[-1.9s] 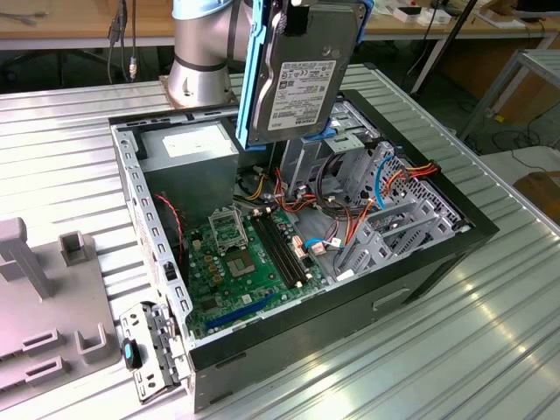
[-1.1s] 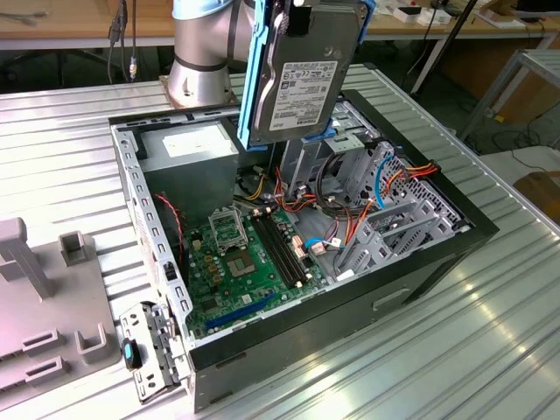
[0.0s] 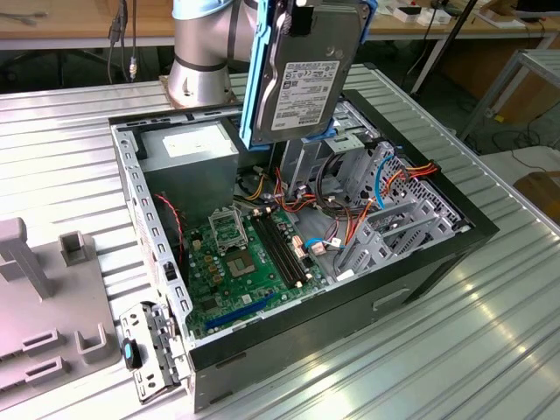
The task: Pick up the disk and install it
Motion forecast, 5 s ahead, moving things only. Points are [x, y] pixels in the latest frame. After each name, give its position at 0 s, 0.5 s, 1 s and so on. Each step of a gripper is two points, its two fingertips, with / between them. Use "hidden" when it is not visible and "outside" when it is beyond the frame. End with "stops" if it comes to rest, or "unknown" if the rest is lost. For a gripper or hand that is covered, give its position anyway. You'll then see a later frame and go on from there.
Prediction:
hard disk in blue caddy: [304, 70] [305, 70] [306, 70] [306, 70] [309, 72] [313, 74] [315, 79] [319, 83] [324, 91] [333, 96] [346, 98]
gripper: [284, 19]/[299, 33] [285, 19]/[300, 33] [285, 19]/[300, 33] [286, 19]/[301, 33] [290, 21]/[305, 35] [292, 24]/[308, 39] [296, 29]/[311, 44] [299, 33]/[314, 48] [303, 39]/[318, 54] [310, 48]/[326, 65] [331, 49]/[348, 65]

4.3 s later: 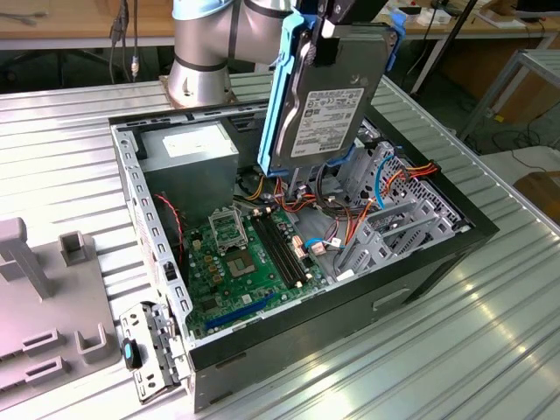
hard disk in blue caddy: [327, 95] [341, 97] [352, 100] [360, 105] [366, 111] [372, 119] [377, 128] [385, 130] [391, 129] [393, 129] [396, 129]
gripper: [307, 45]/[322, 61] [318, 49]/[334, 65] [333, 52]/[351, 67] [344, 60]/[362, 75] [354, 66]/[372, 82] [357, 75]/[375, 91] [365, 88]/[384, 105] [375, 88]/[393, 104] [381, 87]/[400, 103] stops

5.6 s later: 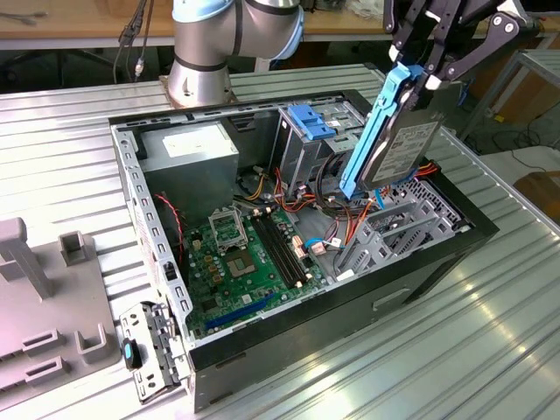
hard disk in blue caddy: [407, 129] [410, 131] [415, 134] [419, 139] [422, 142] [423, 143] [424, 145] [425, 147] [426, 149] stops
gripper: [397, 88]/[416, 103] [401, 90]/[420, 105] [406, 95]/[425, 111] [411, 101]/[430, 117] [414, 102]/[433, 118] [416, 103]/[435, 119] [416, 103]/[435, 119] [416, 103]/[435, 119] [417, 104]/[436, 120] [423, 111]/[442, 128] [425, 112]/[443, 129]

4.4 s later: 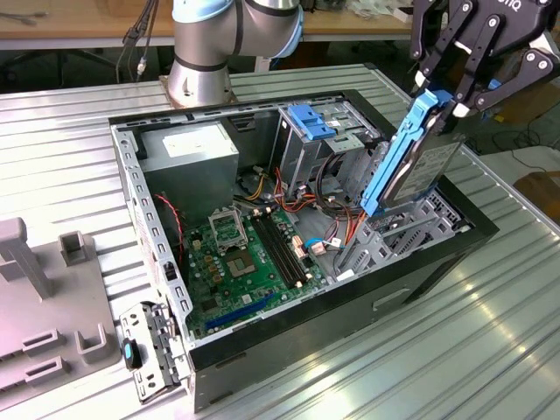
hard disk in blue caddy: [427, 150] [428, 151] [429, 152] [430, 153] [431, 154] [432, 154] [432, 156] [430, 161] [429, 165] stops
gripper: [422, 110]/[441, 126] [425, 112]/[443, 129] [427, 113]/[446, 130] [428, 113]/[446, 131] [427, 113]/[446, 131] [427, 114]/[446, 131] [430, 119]/[448, 137] [428, 125]/[445, 142] [427, 130]/[444, 147] stops

